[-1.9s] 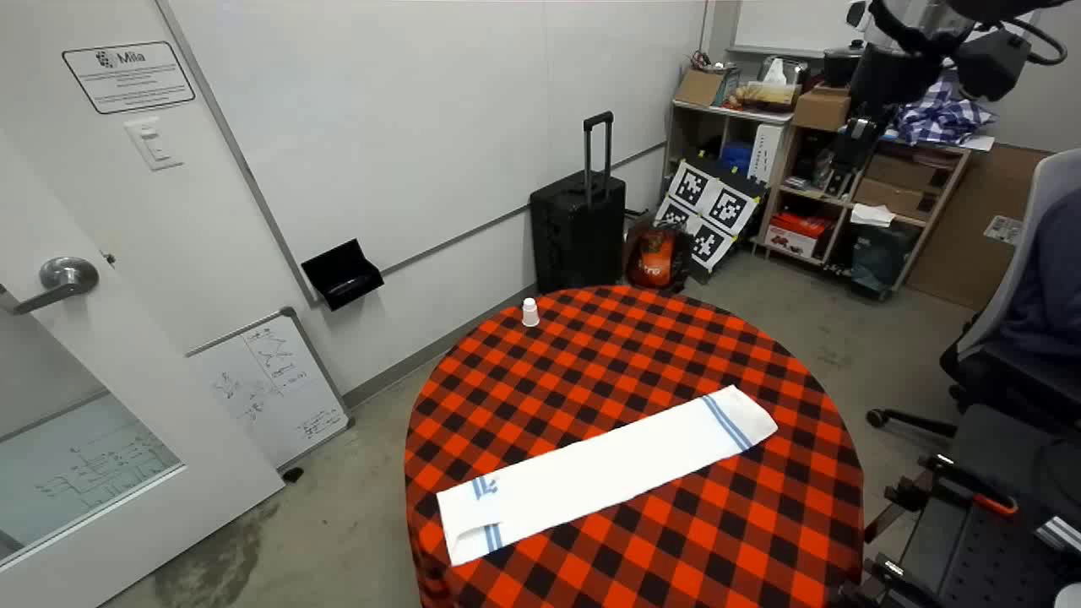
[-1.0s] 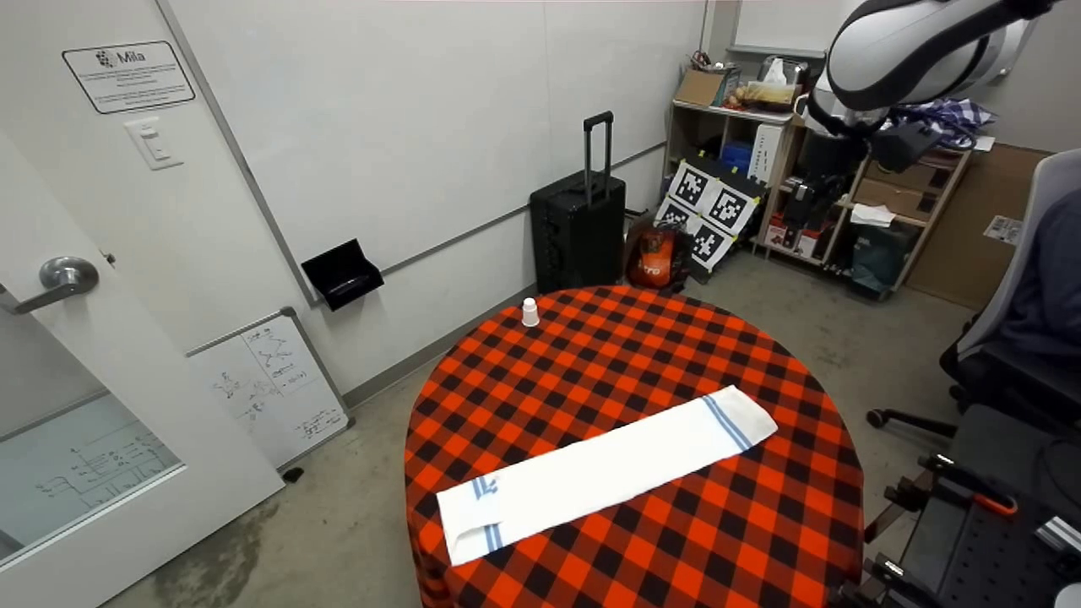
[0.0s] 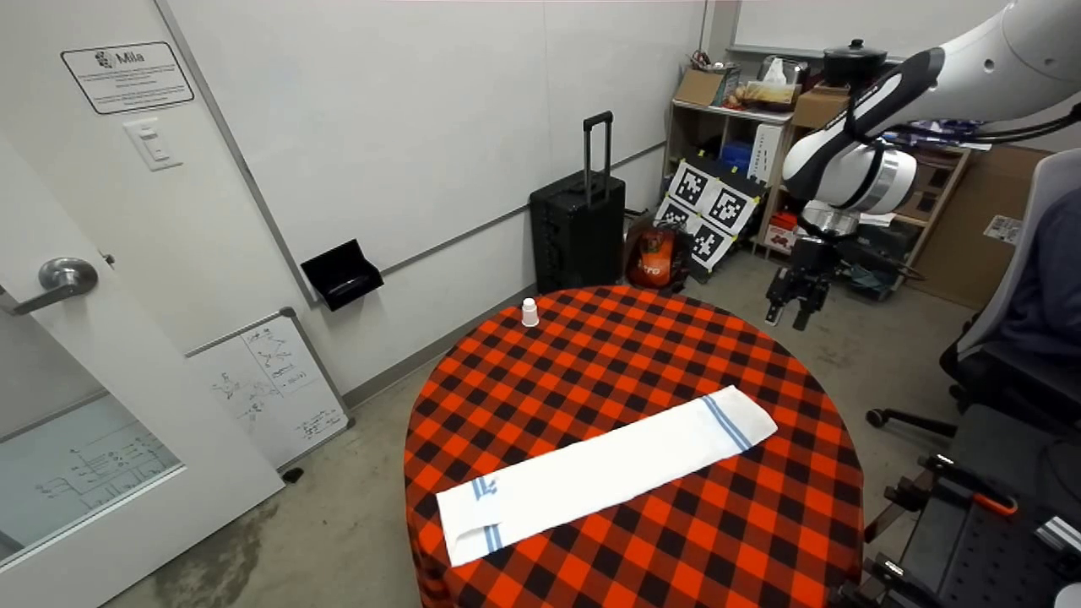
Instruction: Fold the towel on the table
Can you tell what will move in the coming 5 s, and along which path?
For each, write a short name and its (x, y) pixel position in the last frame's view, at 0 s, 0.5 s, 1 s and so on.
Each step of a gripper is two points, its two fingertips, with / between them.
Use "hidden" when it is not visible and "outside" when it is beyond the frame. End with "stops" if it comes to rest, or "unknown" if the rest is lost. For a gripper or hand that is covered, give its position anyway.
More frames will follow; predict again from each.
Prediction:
white towel with blue stripes: (610, 469) (610, 469) (610, 469) (610, 469) (610, 469) (610, 469) (610, 469) (609, 468) (609, 466) (612, 461) (662, 422)
gripper: (800, 329)/(774, 326) (781, 354)/(755, 355) (761, 373)/(736, 374) (761, 393)/(734, 393) (759, 402)/(733, 399) (759, 409)/(733, 405) (757, 411)/(734, 408) (749, 412)/(737, 411) (742, 401)/(737, 401) (739, 377)/(738, 377) (771, 330)/(770, 330)

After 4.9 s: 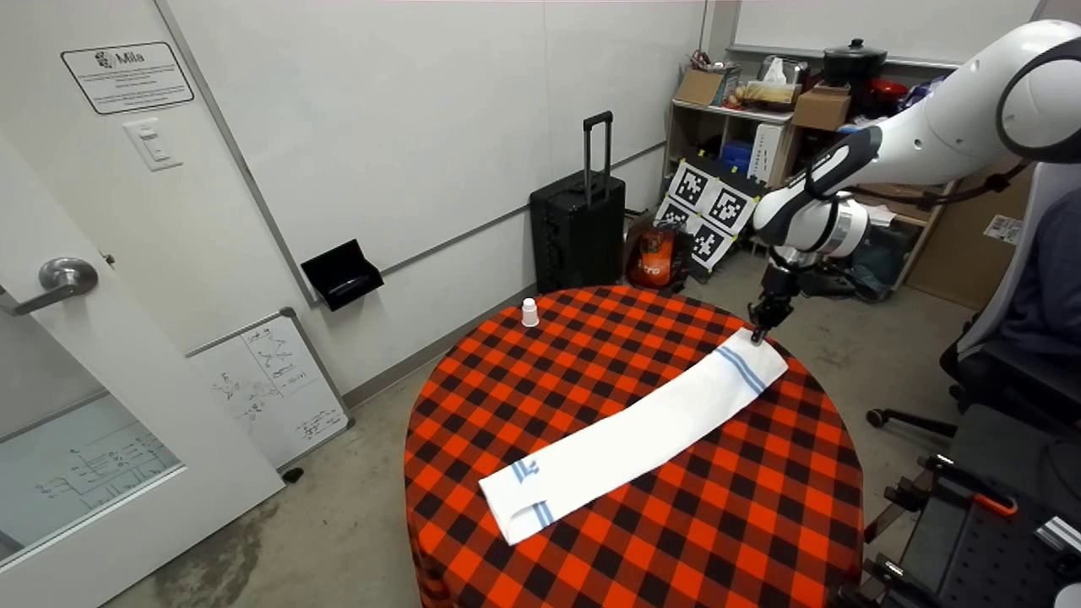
white towel with blue stripes: (640, 437) (720, 381) (767, 338) (757, 333) (738, 338) (719, 344) (702, 352) (693, 362) (684, 372) stops
gripper: (758, 344)/(757, 344) (819, 281)/(818, 281) (858, 207)/(857, 207) (794, 209)/(794, 209) (740, 236)/(740, 236) (705, 244)/(705, 245) (690, 276)/(689, 276) (673, 302)/(672, 302) (658, 325)/(658, 325) (643, 339)/(642, 339) (668, 320)/(668, 320)

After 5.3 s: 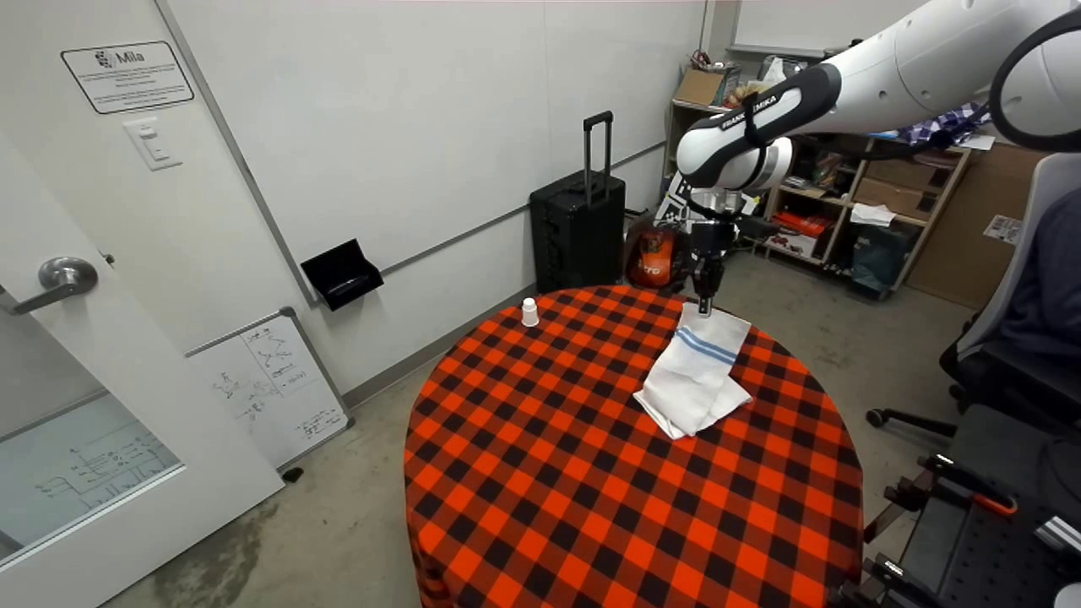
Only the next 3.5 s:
white towel with blue stripes: (694, 370) (698, 376) (703, 382) (706, 387) stops
gripper: (706, 316)/(706, 316) (733, 335)/(733, 335) (741, 349)/(740, 349) (745, 344)/(743, 348) (739, 317)/(731, 329) (748, 275)/(738, 284) (772, 257)/(766, 262) (797, 227)/(790, 233)

